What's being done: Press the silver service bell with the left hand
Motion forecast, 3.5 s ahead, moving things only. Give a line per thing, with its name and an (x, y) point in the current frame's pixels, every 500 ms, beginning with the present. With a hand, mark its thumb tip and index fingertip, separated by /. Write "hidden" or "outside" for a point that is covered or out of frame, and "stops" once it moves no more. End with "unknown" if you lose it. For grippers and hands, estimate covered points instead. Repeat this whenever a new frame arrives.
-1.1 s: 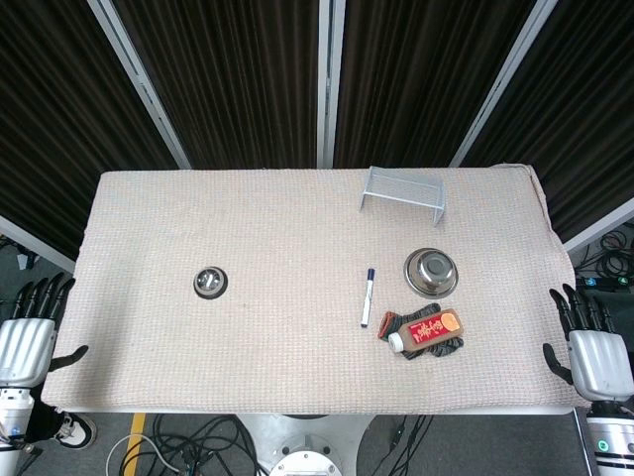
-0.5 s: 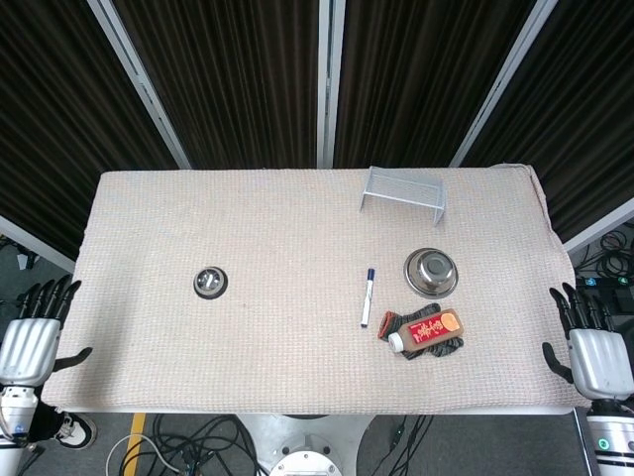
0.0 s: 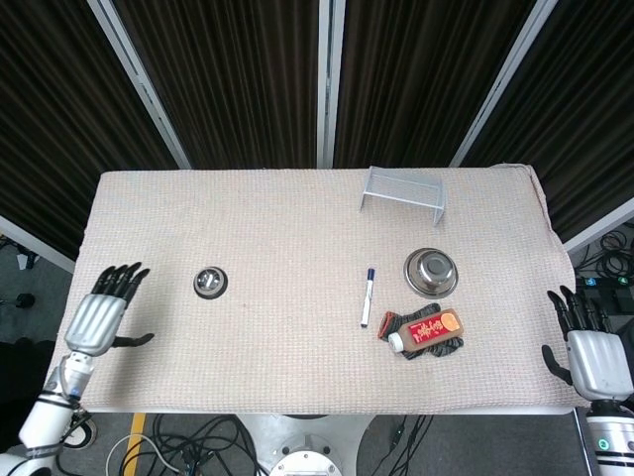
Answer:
left robot hand: (153, 335)/(149, 270) (209, 320)/(209, 263) (238, 313)/(229, 263) (238, 315)/(228, 267) (238, 315)/(229, 268) (239, 316)/(230, 268) (218, 318)/(204, 268) (167, 323)/(142, 267)

